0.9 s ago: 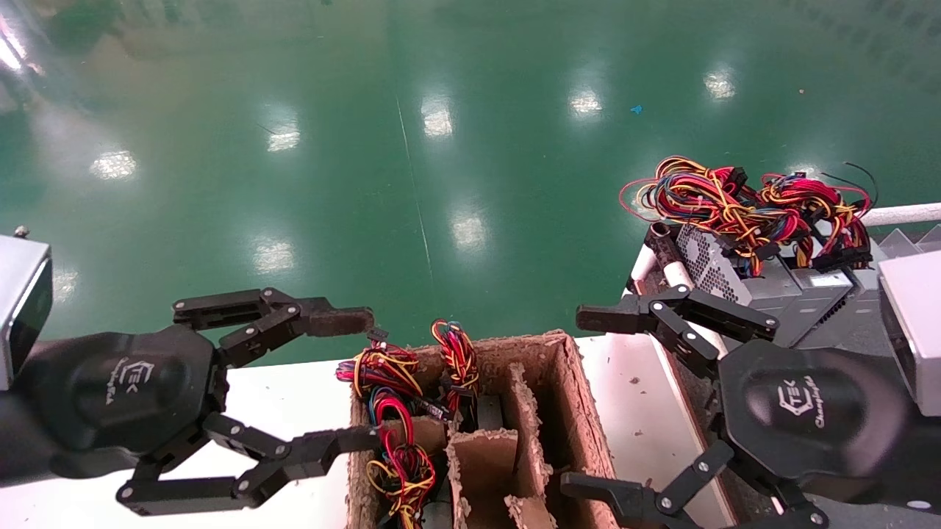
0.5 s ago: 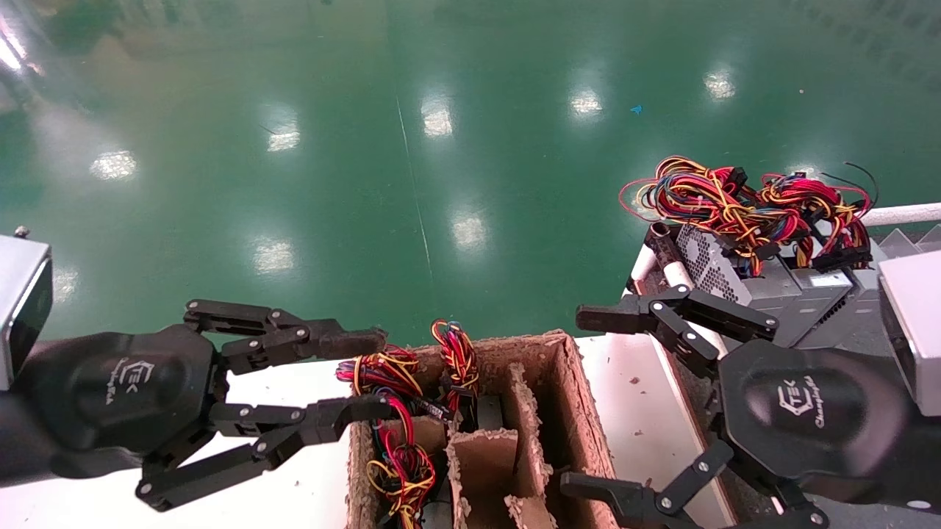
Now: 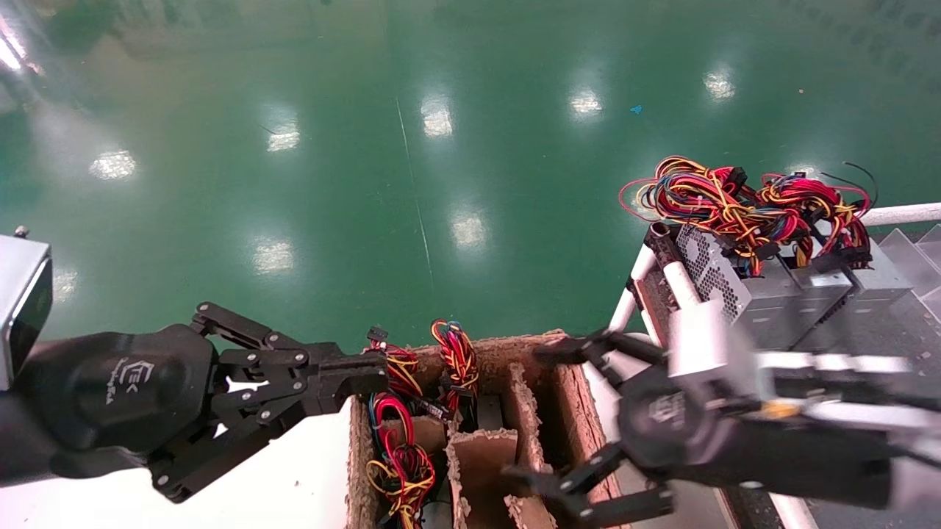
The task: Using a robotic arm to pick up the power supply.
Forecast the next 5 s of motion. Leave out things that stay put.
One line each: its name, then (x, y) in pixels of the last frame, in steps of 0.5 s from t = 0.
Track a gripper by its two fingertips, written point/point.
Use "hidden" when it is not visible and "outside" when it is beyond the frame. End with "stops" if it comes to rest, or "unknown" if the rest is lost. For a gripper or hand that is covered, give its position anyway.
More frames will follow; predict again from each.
grey power supply with coloured cables: (423, 517) (423, 517) (423, 517) (422, 518) (420, 521) (428, 490) (502, 407) (661, 316) (779, 292) (844, 353) (861, 413)
robot's left gripper: (371, 333)/(370, 311) (371, 327)/(371, 317) (369, 342)/(369, 303) (358, 376)/(358, 277) (342, 400)/(345, 261) stops
robot's right gripper: (512, 484)/(529, 389) outside/(453, 463) outside/(424, 481) outside/(404, 494) (389, 524)/(397, 501) (406, 457)/(412, 442) (523, 283)/(529, 271) (749, 149)/(754, 143) (907, 150)/(912, 143) outside outside

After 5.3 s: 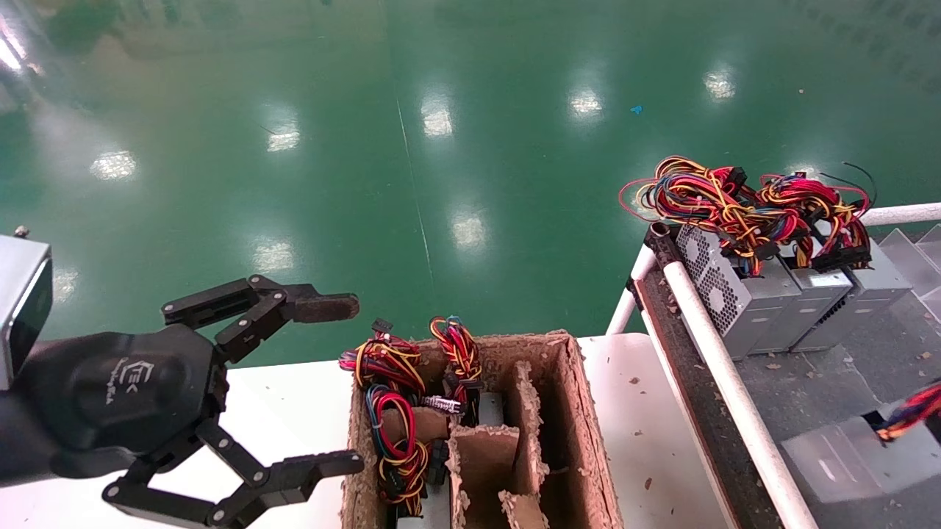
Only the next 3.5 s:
grey power supply with coloured cables: (872, 450) (844, 390) (812, 351) (791, 329) (802, 332) (813, 342) stops
robot's right gripper: outside (937, 306)/outside (863, 266)/(867, 260) (825, 230)/(829, 225) (831, 222)/(836, 216) (837, 227)/(855, 209) (774, 263)/(809, 217) (701, 316)/(737, 245)

